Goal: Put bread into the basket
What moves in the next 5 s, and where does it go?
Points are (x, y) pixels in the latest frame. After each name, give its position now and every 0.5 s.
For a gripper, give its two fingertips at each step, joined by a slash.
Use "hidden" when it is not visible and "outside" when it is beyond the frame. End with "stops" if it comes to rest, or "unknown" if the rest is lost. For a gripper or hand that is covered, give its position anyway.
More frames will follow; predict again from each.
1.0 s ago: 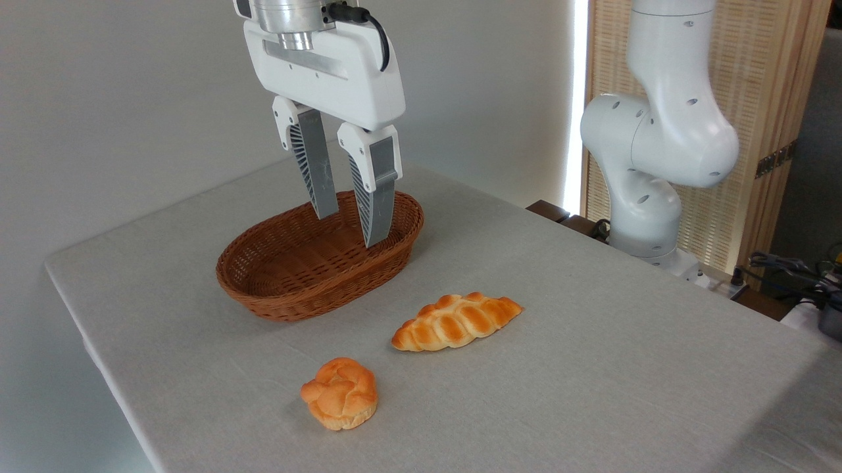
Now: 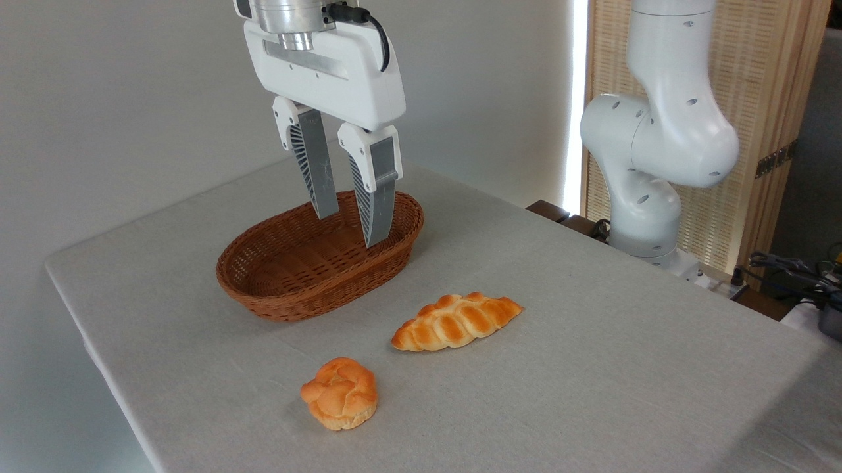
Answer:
white gripper with grey fingers: (328, 215)/(376, 244) (326, 216)/(375, 245) (318, 227)/(365, 257) (306, 265)/(349, 298) (303, 307)/(343, 343) (309, 342)/(345, 381) (325, 359)/(359, 397) (326, 372)/(359, 411) (326, 376)/(359, 415) (330, 381)/(356, 411) (333, 386)/(351, 402)

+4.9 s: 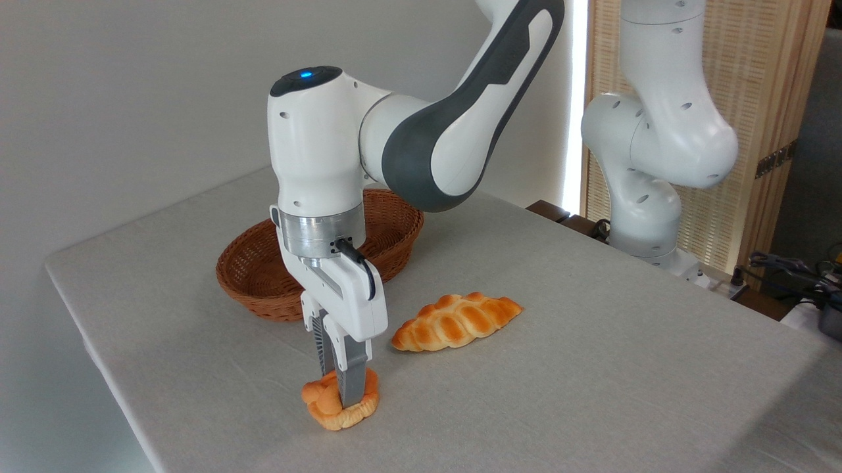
round knotted bread roll: (341, 398) (331, 386) (308, 285) (283, 256) (272, 256) (272, 258) (275, 265) stops
white gripper with grey fingers: (335, 389)/(353, 405) (325, 376)/(342, 390) (301, 275)/(318, 288) (278, 249)/(291, 261) (266, 251)/(279, 263) (266, 250)/(280, 265) (262, 242)/(282, 271) (255, 239)/(276, 271) (261, 228)/(291, 259) (286, 218)/(325, 250) (302, 212)/(344, 243)

